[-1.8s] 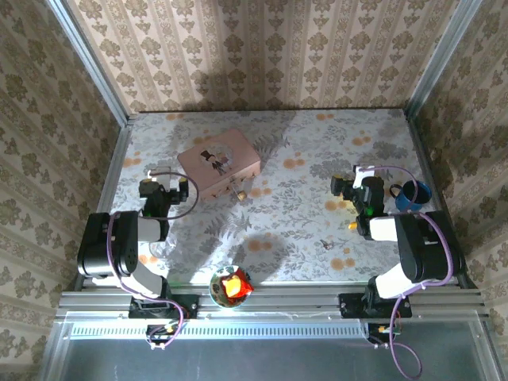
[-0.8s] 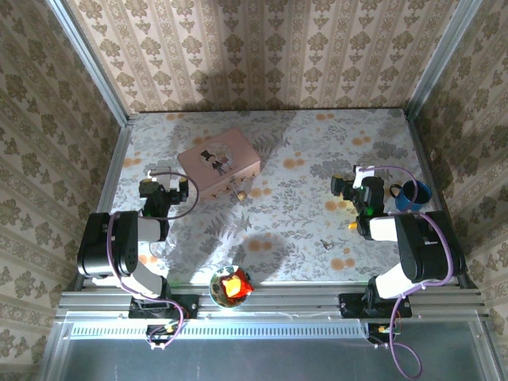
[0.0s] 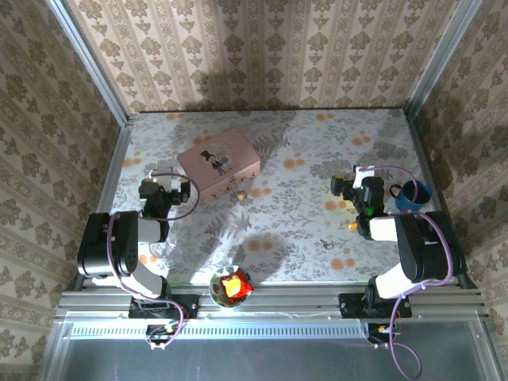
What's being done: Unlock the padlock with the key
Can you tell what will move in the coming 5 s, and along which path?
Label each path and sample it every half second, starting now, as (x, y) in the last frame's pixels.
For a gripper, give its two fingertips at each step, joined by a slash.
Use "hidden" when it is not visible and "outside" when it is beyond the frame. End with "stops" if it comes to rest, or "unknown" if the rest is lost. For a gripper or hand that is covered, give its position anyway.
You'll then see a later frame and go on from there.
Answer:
robot's left gripper: (156, 178)/(183, 179) (151, 175)/(180, 176) (135, 175)/(166, 171) (139, 176)/(169, 171) (164, 175)/(191, 170) (177, 172)/(203, 169) (183, 171)/(210, 170) stops
robot's right gripper: (338, 176)/(366, 176) (338, 177)/(365, 177) (348, 164)/(378, 168) (341, 192)/(360, 195) (334, 224)/(348, 227) (328, 233)/(341, 235) (323, 240)/(333, 242) (323, 246)/(333, 248) (325, 248)/(332, 249) (326, 248)/(329, 248) (330, 248)/(330, 248)

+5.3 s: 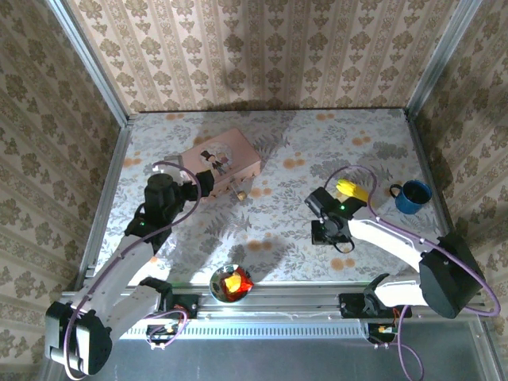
small silver key: hidden hidden hidden (264, 206) (264, 206) (263, 205) (261, 203) (255, 198) (252, 197) (259, 197) (264, 199)
robot's left gripper: (180, 174)/(207, 171) (166, 180)/(191, 170) (178, 179)/(200, 172) (217, 184)/(232, 191) (248, 199)/(256, 206) (258, 198)/(262, 203) (262, 199)/(262, 200) (251, 195)/(251, 195) (249, 195)/(249, 196) (257, 198)/(257, 199) (261, 200)/(262, 200)
robot's right gripper: (323, 239)/(323, 239) (290, 221)/(290, 221) (277, 207)/(277, 207) (273, 200)/(273, 200) (270, 198)/(270, 198) (270, 198)/(270, 198) (270, 198)/(270, 198) (269, 199)/(279, 194) (284, 186)/(296, 185) (270, 190)/(281, 191) (276, 186)/(285, 188)

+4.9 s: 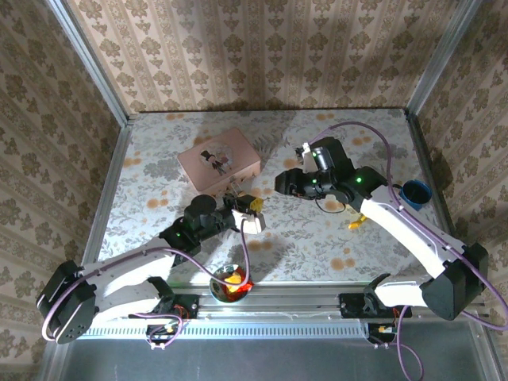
robot's right gripper: (275, 186)/(285, 188) (276, 188)/(285, 191) (277, 188)/(285, 191) (279, 188)/(287, 192) (280, 188)/(289, 192) (281, 187)/(289, 191) (281, 186)/(289, 190) (281, 185)/(290, 189) (280, 185)/(288, 189) (277, 185)/(284, 190) (267, 195)/(274, 199)

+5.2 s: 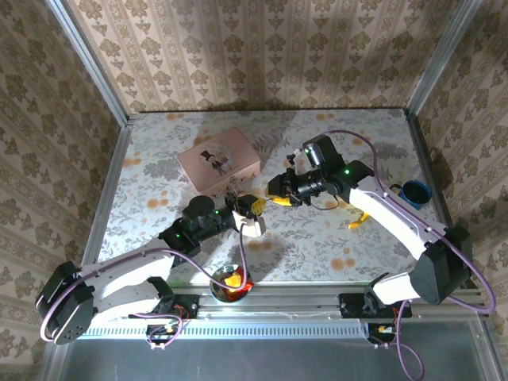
small silver key: (269, 199) (268, 199) (268, 198) (268, 194) (270, 194) (274, 191) (278, 187) (276, 182) (275, 178) (274, 174) (273, 171)
robot's left gripper: (264, 200)/(264, 201) (264, 201)/(265, 201) (265, 199)/(265, 200) (264, 195)/(267, 211) (239, 173)/(254, 197) (219, 159)/(242, 178) (206, 162)/(227, 165) (209, 168)/(228, 166) (219, 167)/(234, 165) (247, 174)/(258, 174) (263, 173)/(268, 173)
robot's right gripper: (266, 195)/(272, 199) (267, 196)/(271, 199) (269, 195)/(269, 195) (268, 188)/(268, 188) (271, 186)/(271, 186) (276, 184)/(276, 184) (280, 178)/(280, 178) (279, 174)/(279, 174) (279, 170)/(279, 170) (278, 167)/(278, 167) (275, 164)/(275, 164)

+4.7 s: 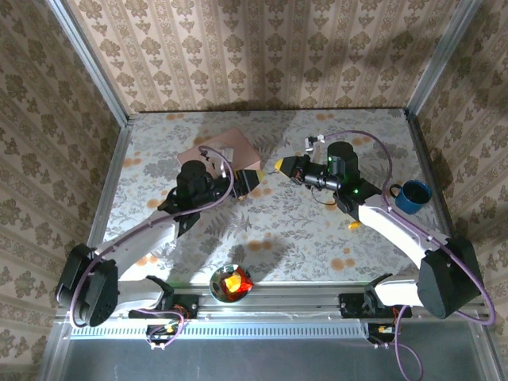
small silver key: (273, 172) (272, 171) (272, 171) (273, 169) (259, 181) (251, 189) (251, 191) (254, 192) (256, 192) (256, 194) (254, 199)
robot's left gripper: (254, 173)/(262, 173) (265, 170)/(269, 171) (268, 171)/(270, 171) (270, 170)/(270, 170) (262, 170)/(262, 170) (249, 186)/(249, 186) (249, 186)/(249, 186) (252, 188)/(252, 188) (255, 191)/(255, 191) (255, 192)/(255, 192) (253, 195)/(254, 195)
robot's right gripper: (277, 165)/(277, 165) (275, 164)/(275, 164) (275, 164)/(275, 164) (275, 163)/(275, 163) (282, 165)/(291, 170) (291, 170)/(313, 174) (283, 188)/(306, 186) (267, 198)/(288, 191) (259, 191)/(278, 183) (271, 185)/(287, 181) (281, 186)/(296, 181)

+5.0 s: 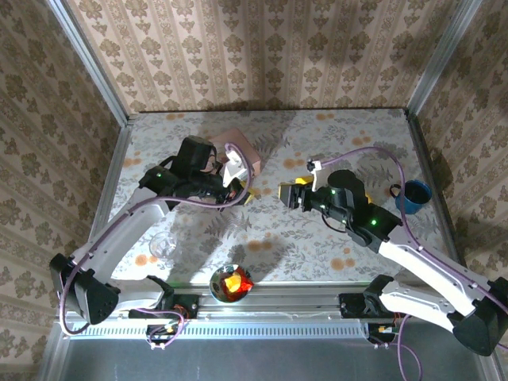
small silver key: (254, 199) (258, 202) (259, 201) (260, 198) (260, 196) (259, 195) (258, 194) (258, 192) (259, 192) (262, 190) (272, 186)
robot's left gripper: (253, 195)/(254, 195) (257, 202)/(257, 202) (257, 200)/(257, 201) (256, 196)/(256, 197) (257, 195)/(257, 195) (255, 193)/(255, 193) (256, 192)/(256, 193) (255, 191)/(256, 191) (255, 190)/(255, 191) (244, 168)/(254, 188) (222, 153)/(246, 165)
robot's right gripper: (281, 186)/(296, 181) (270, 198)/(275, 191) (265, 202)/(268, 196) (262, 203)/(265, 195) (260, 202)/(262, 195) (260, 202)/(262, 196) (259, 199)/(261, 194) (259, 198)/(260, 194) (260, 195)/(260, 195) (264, 193)/(264, 193) (277, 187)/(277, 187)

